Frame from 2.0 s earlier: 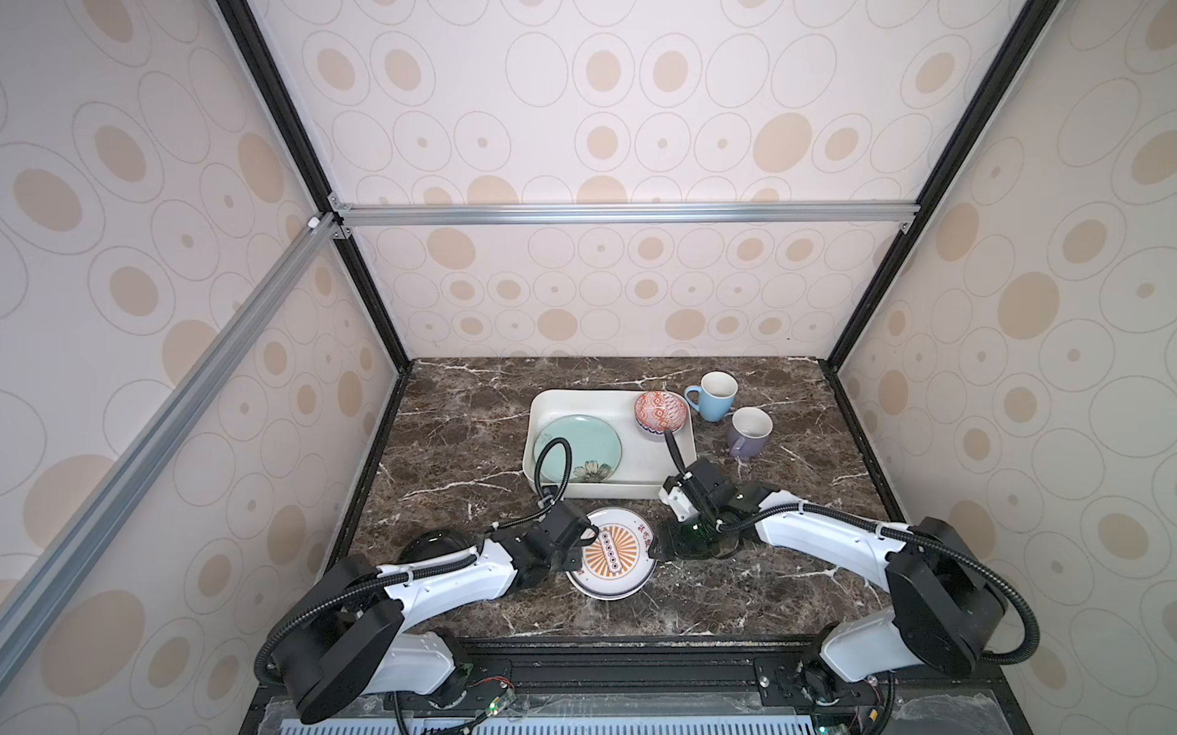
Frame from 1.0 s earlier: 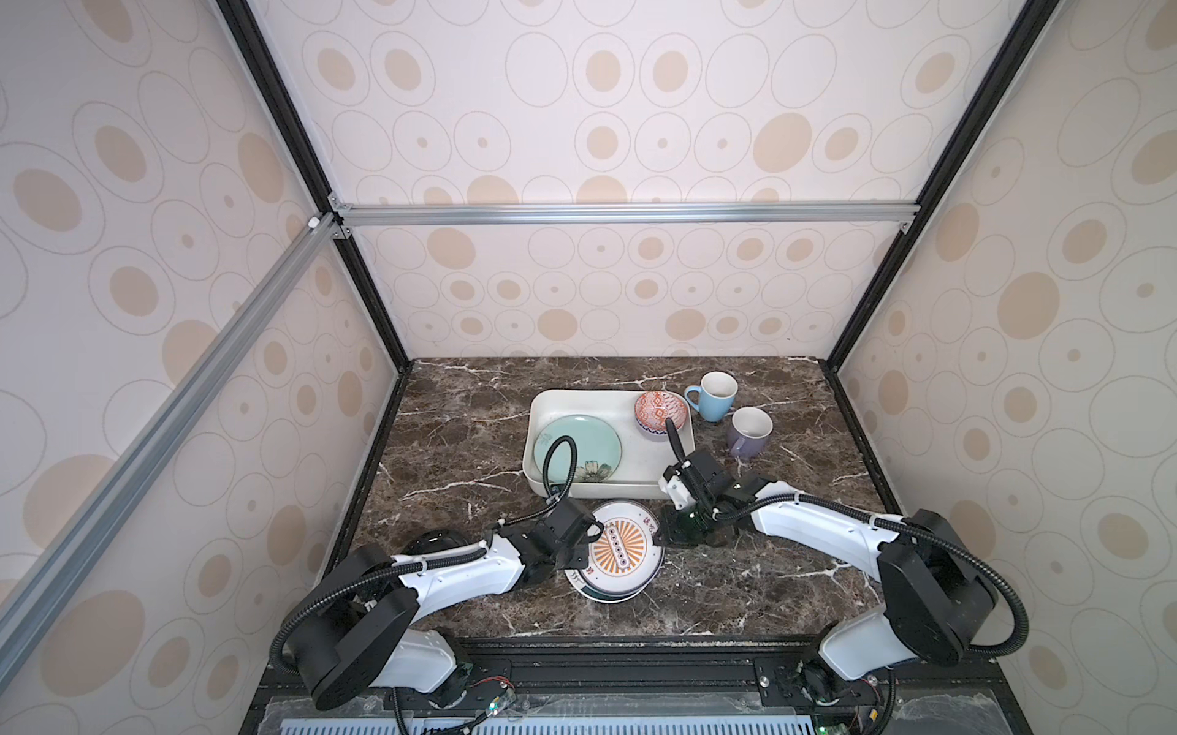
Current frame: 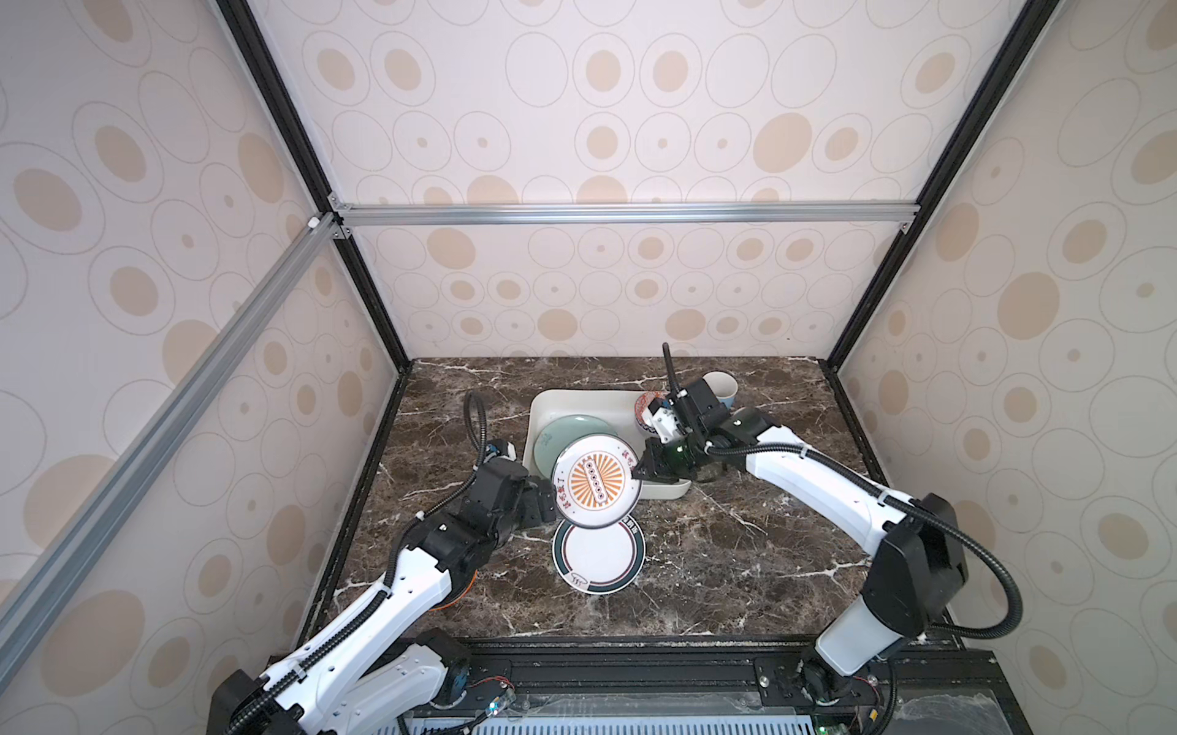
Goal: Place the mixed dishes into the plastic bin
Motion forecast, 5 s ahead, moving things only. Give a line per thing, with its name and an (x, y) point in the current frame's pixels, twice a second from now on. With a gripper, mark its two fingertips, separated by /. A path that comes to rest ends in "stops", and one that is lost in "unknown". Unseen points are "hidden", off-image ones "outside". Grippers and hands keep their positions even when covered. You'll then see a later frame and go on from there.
white plate with orange sunburst pattern: (596, 481) (584, 442) stops
white plate with dark green rim: (600, 549) (600, 549) (600, 549) (600, 549) (600, 549) (600, 549) (600, 549) (605, 550) (616, 555) (626, 552) (631, 529)
robot's left gripper: (505, 498)/(553, 489) (502, 476)/(548, 468) (502, 475)/(547, 466) (505, 481)/(549, 472) (508, 485)/(551, 476) (515, 510)/(549, 502) (551, 561)/(573, 560) (561, 560)/(569, 560) (571, 552)/(576, 551) (561, 556)/(585, 554) (540, 543)/(585, 541)
robot's right gripper: (633, 473)/(634, 473) (612, 417)/(613, 417) (609, 437)/(609, 437) (602, 441)/(614, 445) (611, 450)/(626, 454) (627, 473)/(643, 474) (648, 540)/(665, 540) (640, 546)/(656, 547) (640, 545)/(646, 546) (656, 544)/(658, 544) (662, 516)/(664, 516)

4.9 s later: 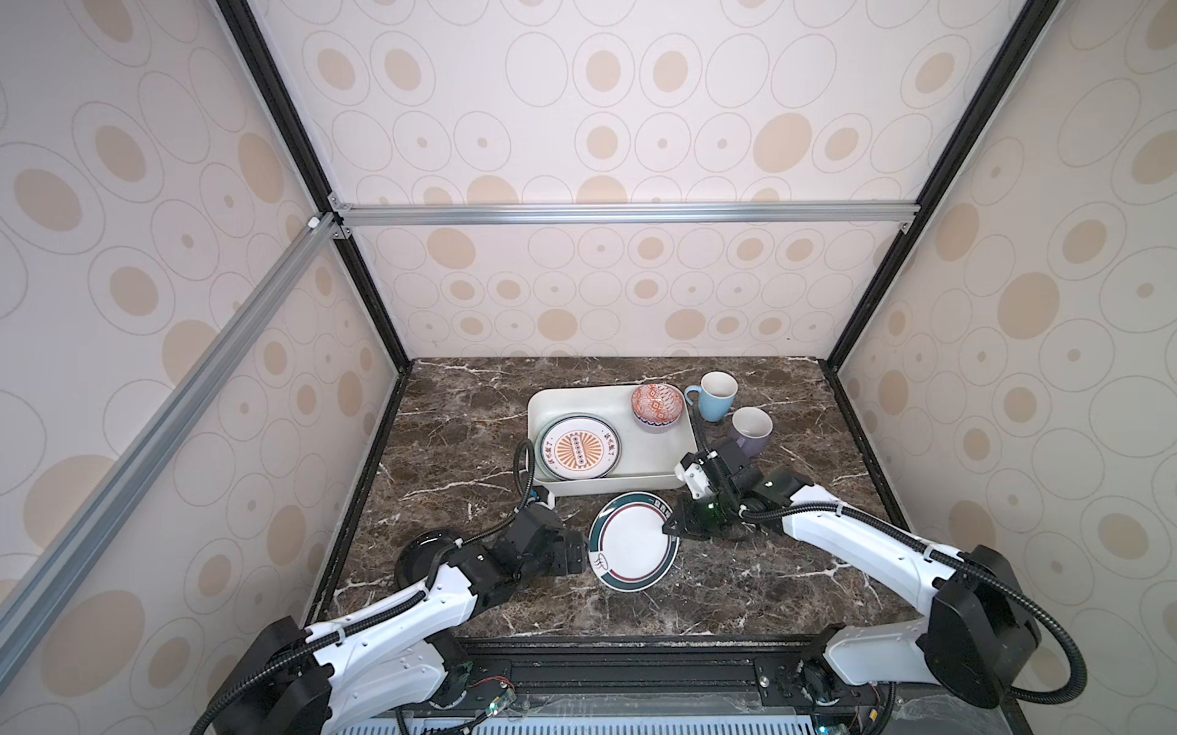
white plate with dark green rim: (635, 542) (617, 478) (595, 438) (583, 437) (580, 443) stops
robot's left gripper: (542, 546)/(587, 544) (517, 525)/(562, 519) (501, 513)/(547, 504) (487, 507)/(532, 495) (486, 504)/(531, 493) (488, 503)/(532, 492) (487, 502)/(531, 491) (438, 500)/(484, 480) (389, 502)/(437, 480) (396, 543)/(442, 521) (423, 558)/(464, 534)
robot's right gripper: (663, 528)/(664, 528) (651, 456)/(653, 456) (620, 421)/(622, 421) (607, 427)/(608, 427) (597, 432)/(614, 438) (590, 435)/(614, 440) (593, 447)/(620, 448) (592, 471)/(622, 464) (622, 525)/(652, 517) (635, 523)/(663, 512) (646, 521)/(673, 510)

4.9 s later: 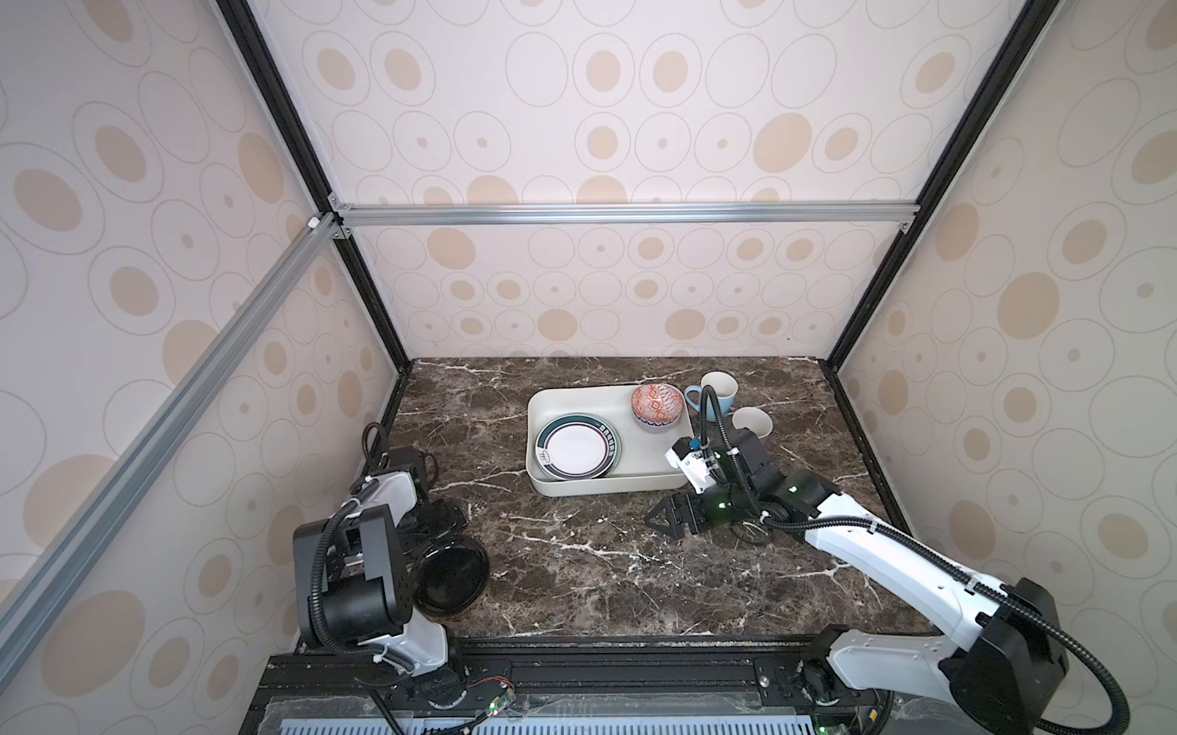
black plate: (449, 575) (460, 582) (472, 589) (473, 590) (473, 590) (473, 590) (473, 590) (473, 591) (473, 592) (479, 589) (523, 571)
robot's left gripper: (418, 558)/(459, 533) (451, 550)/(491, 529) (448, 543)/(490, 518) (442, 545)/(485, 520) (432, 527)/(476, 501) (430, 508)/(472, 482) stops
robot's right gripper: (645, 521)/(673, 510) (653, 531)/(681, 521) (655, 535)/(683, 526) (591, 561)/(607, 553) (520, 589)/(540, 580) (496, 581)/(514, 575) (494, 578)/(509, 574) (494, 580)/(505, 577) (498, 577)/(502, 576) (500, 572)/(503, 572) (547, 551)/(549, 551)

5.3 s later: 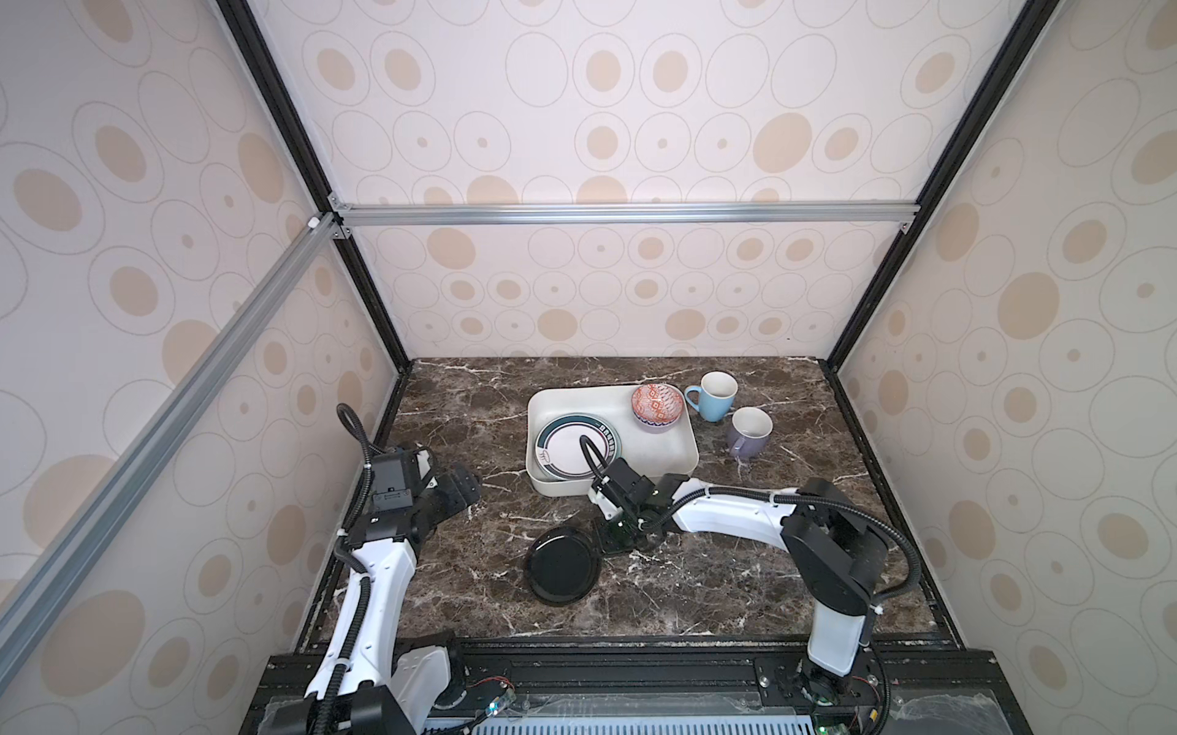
black plate: (563, 566) (598, 568) (625, 562) (637, 560) (639, 560) (640, 560) (640, 560) (637, 560) stops
robot's left gripper: (440, 503)/(480, 479) (498, 514)/(540, 504) (537, 530)/(583, 535) (556, 539)/(596, 548) (567, 549)/(608, 561) (566, 549)/(607, 560) (564, 546)/(605, 557) stops
robot's right gripper: (590, 551)/(592, 551) (630, 556)/(633, 556) (661, 560)/(673, 559) (669, 560)/(683, 559) (666, 558)/(677, 557) (671, 547)/(675, 546) (668, 545)/(678, 544) (664, 547)/(669, 547) (662, 549)/(667, 549) (663, 545)/(664, 545) (665, 537)/(665, 537)

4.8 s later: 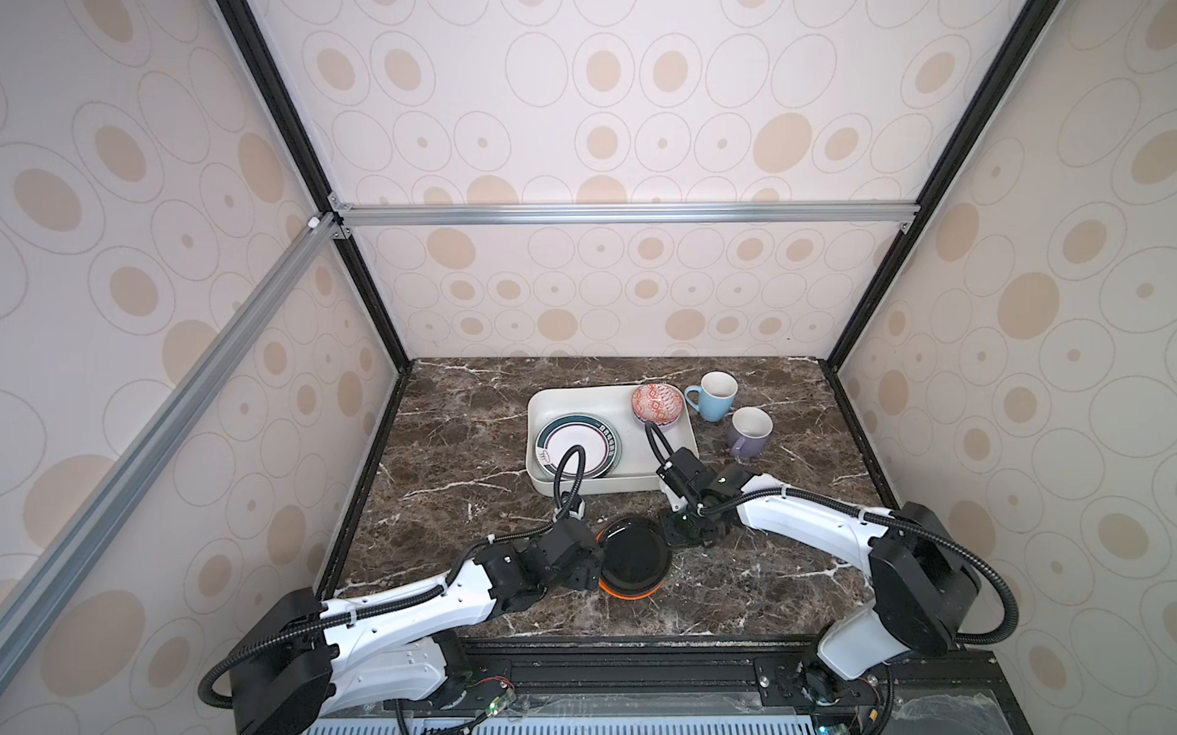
black plate: (633, 553) (635, 549) (636, 545) (631, 533) (609, 480) (593, 458) (578, 442) stops
robot's left gripper: (557, 546)/(599, 556) (552, 536)/(596, 546) (551, 540)/(595, 550) (536, 516)/(584, 521) (508, 484)/(558, 482) (496, 452)/(546, 449) (489, 452)/(537, 447) (490, 452)/(537, 447) (494, 454)/(541, 449) (500, 478)/(545, 473) (539, 550)/(579, 548)
robot's right gripper: (665, 539)/(665, 539) (665, 533)/(666, 533) (666, 531)/(667, 531) (668, 522)/(668, 522) (644, 471)/(645, 471) (615, 422)/(615, 422) (606, 428)/(606, 428) (606, 428)/(606, 428) (603, 432)/(610, 434) (616, 423)/(629, 425) (667, 511)/(685, 512)

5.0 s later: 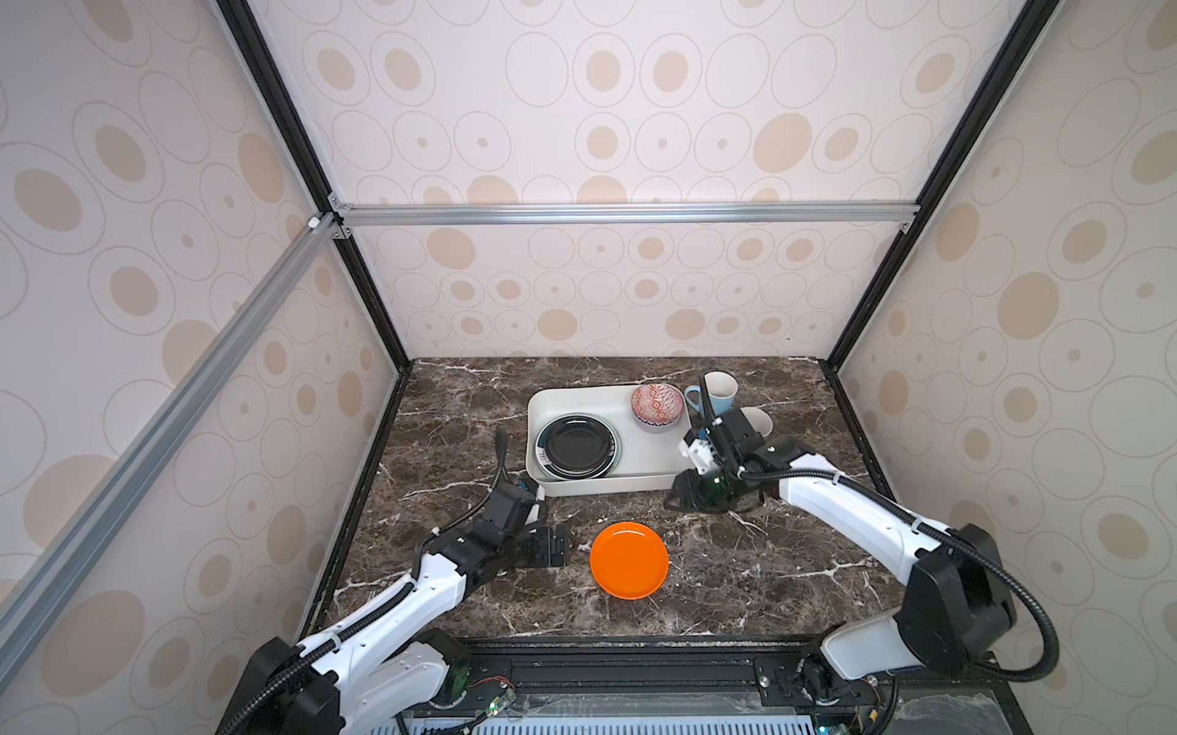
orange plate: (629, 560) (629, 560) (630, 560) (636, 561) (649, 547) (622, 462) (588, 448) (578, 446) stops
robot's left gripper: (535, 545)/(576, 543) (565, 567)/(605, 570) (578, 566)/(613, 568) (599, 559)/(614, 560) (620, 548)/(622, 549) (600, 456)/(602, 455) (552, 441)/(554, 441) (550, 438)/(551, 438) (537, 440)/(551, 436) (536, 438)/(553, 433) (517, 448)/(543, 443)
robot's right gripper: (664, 503)/(681, 504) (680, 551)/(718, 551) (683, 554)/(720, 552) (691, 558)/(729, 556) (694, 552)/(733, 550) (686, 505)/(725, 503) (670, 472)/(708, 474) (667, 463)/(704, 467) (664, 459)/(701, 464) (670, 459)/(708, 462) (681, 464)/(703, 466)

